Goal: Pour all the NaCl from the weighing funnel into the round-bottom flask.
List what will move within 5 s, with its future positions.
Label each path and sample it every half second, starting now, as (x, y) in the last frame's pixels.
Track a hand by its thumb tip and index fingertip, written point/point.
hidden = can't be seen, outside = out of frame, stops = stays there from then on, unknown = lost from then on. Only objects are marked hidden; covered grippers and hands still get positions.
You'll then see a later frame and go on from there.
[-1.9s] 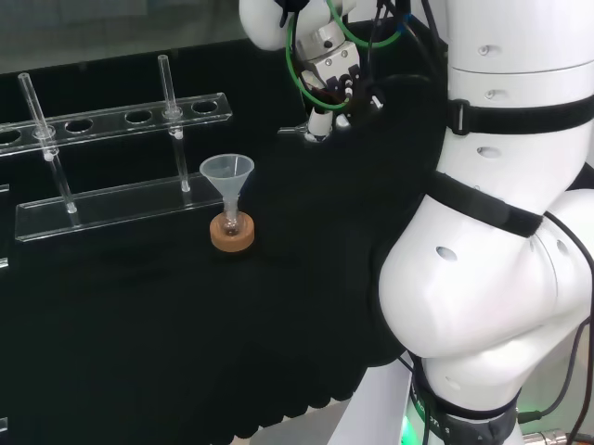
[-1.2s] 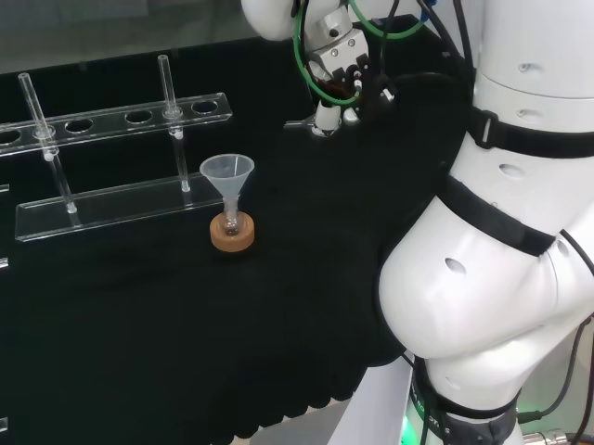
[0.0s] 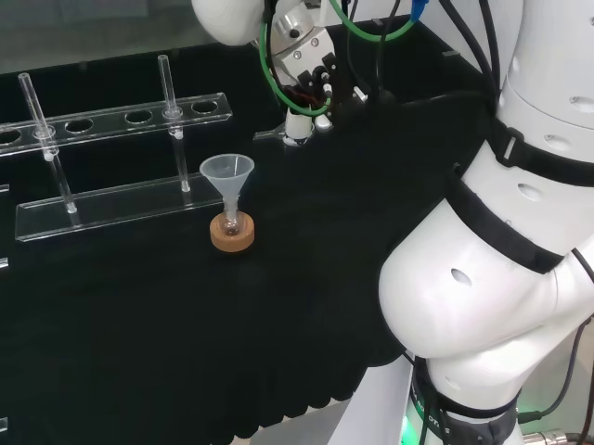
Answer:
glass weighing funnel: (283, 134) (288, 137) (283, 141) (275, 144) (269, 146) (264, 146) (260, 146) stops
five-fingered robot hand: (295, 142)/(321, 127) (299, 145)/(323, 129) (294, 150)/(317, 132) (287, 152)/(309, 133) (281, 154)/(301, 133) (276, 153)/(293, 132) (272, 151)/(288, 130) (269, 151)/(284, 130) (268, 152)/(281, 132) stops

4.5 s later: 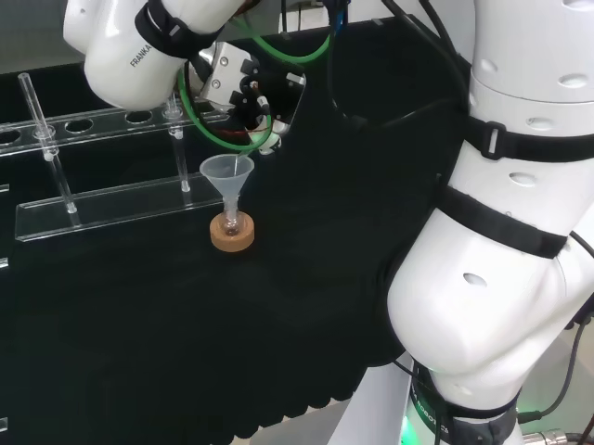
glass weighing funnel: (258, 145) (258, 145) (258, 145) (258, 146) (257, 145) (256, 145) (256, 145) (255, 145) (256, 144) (257, 140) (261, 132)
five-fingered robot hand: (268, 151)/(279, 132) (269, 151)/(278, 132) (270, 152)/(277, 133) (270, 152)/(276, 134) (268, 152)/(272, 135) (267, 153)/(270, 137) (268, 152)/(269, 136) (267, 152)/(268, 136) (267, 151)/(271, 134) (268, 148)/(276, 129) (272, 139)/(285, 120)

